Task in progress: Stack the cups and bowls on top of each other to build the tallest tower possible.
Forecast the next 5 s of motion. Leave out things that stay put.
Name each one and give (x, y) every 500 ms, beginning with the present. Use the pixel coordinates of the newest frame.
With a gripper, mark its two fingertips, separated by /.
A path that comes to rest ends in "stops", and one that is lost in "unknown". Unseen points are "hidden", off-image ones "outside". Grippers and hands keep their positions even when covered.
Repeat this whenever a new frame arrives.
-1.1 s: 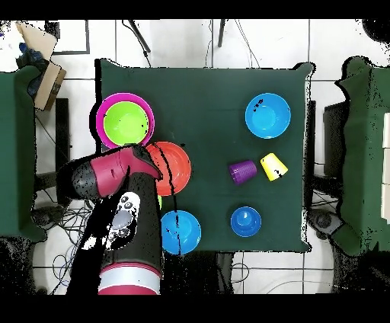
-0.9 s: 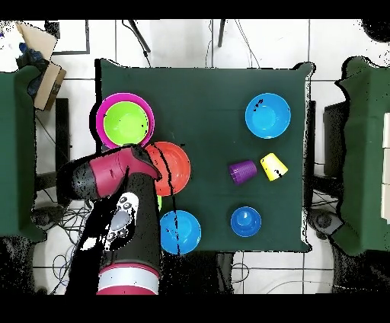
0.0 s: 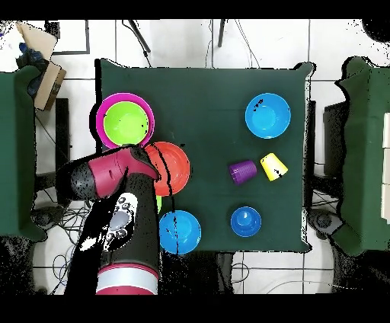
red bowl: (163, 169) (171, 157) (177, 148) stops
gripper: (142, 179)/(142, 179) (137, 181)/(148, 177) (137, 181)/(148, 177) (137, 181)/(148, 177) (137, 181)/(148, 177) (138, 180)/(149, 176) (145, 176)/(156, 173) (155, 172)/(166, 170) stops

